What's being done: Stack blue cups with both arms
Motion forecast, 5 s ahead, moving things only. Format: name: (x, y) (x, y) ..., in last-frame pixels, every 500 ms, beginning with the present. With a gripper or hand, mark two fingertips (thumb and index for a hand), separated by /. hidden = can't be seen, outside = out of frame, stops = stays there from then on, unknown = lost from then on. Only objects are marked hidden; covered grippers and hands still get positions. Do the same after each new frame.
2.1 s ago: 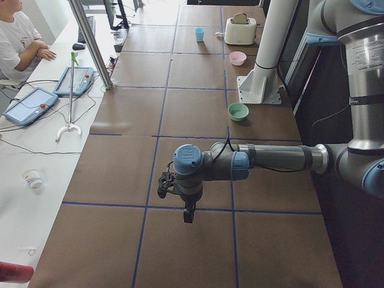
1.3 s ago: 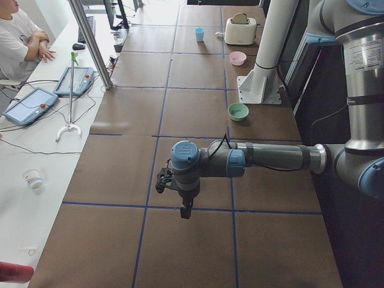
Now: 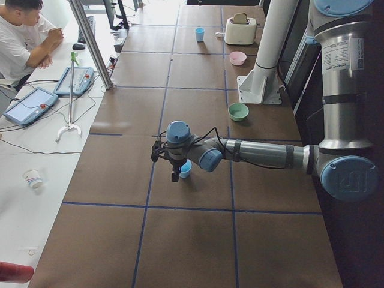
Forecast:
light blue cup: (185, 169) (185, 169) (185, 169) (183, 157) (179, 134) (175, 110) (181, 83) (184, 81) stops
hand on the left: (57, 29)/(62, 32) (55, 28)/(60, 31) (53, 28)/(58, 29) (49, 27)/(53, 27) (43, 25)/(46, 24) (38, 23)/(39, 21) (43, 24)/(45, 23) (44, 26)/(46, 24) (45, 28)/(46, 26) (43, 32)/(46, 32) (41, 36)/(46, 38)
robot's left gripper: (177, 179)/(180, 162) (182, 182)/(184, 166) (184, 186)/(186, 170) (183, 177)/(183, 173) (178, 158)/(178, 157) (174, 115)/(174, 115) (182, 86)/(182, 86) (186, 86)/(186, 85) (186, 89)/(186, 81) (179, 94)/(183, 84) (157, 133)/(167, 120)

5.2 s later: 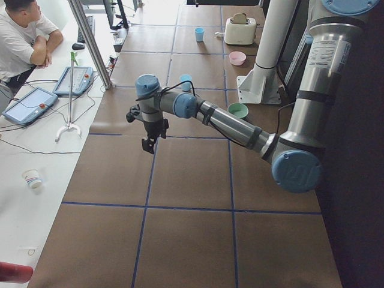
light blue cup: (200, 35) (200, 35) (200, 35) (200, 35) (200, 35) (197, 37) (193, 40) (190, 45) (189, 57) (188, 69) (187, 74)
robot's left gripper: (153, 153)/(164, 139) (173, 209)/(181, 188) (181, 212)/(188, 190) (181, 211)/(188, 189) (181, 211)/(188, 189) (181, 211)/(188, 189) stops
robot's right gripper: (195, 15)/(193, 11) (193, 18)/(192, 14) (192, 29)/(191, 25) (194, 36)/(194, 32) (199, 37)/(198, 33) (199, 39)/(199, 38) (197, 40)/(197, 40) (188, 49)/(188, 49) (188, 61)/(188, 61) (190, 70)/(190, 70) (190, 72)/(190, 71)

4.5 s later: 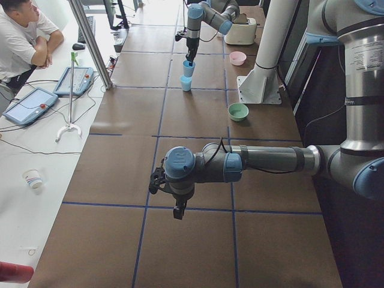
light blue cup: (188, 68) (187, 73) (186, 78) stops
robot's left gripper: (182, 214)/(188, 192) (182, 214)/(188, 191) (182, 213)/(188, 191) (181, 213)/(187, 190) (183, 216)/(189, 194) (184, 223)/(189, 200) (183, 223)/(188, 200) (182, 221)/(188, 199) (183, 221)/(188, 198) (181, 219)/(187, 197) (179, 217)/(186, 195)
robot's right gripper: (190, 70)/(190, 70) (190, 72)/(190, 71) (188, 73)/(189, 72) (185, 74)/(189, 70) (179, 66)/(184, 60) (174, 41)/(175, 36) (190, 19)/(188, 15) (199, 15)/(197, 10) stops

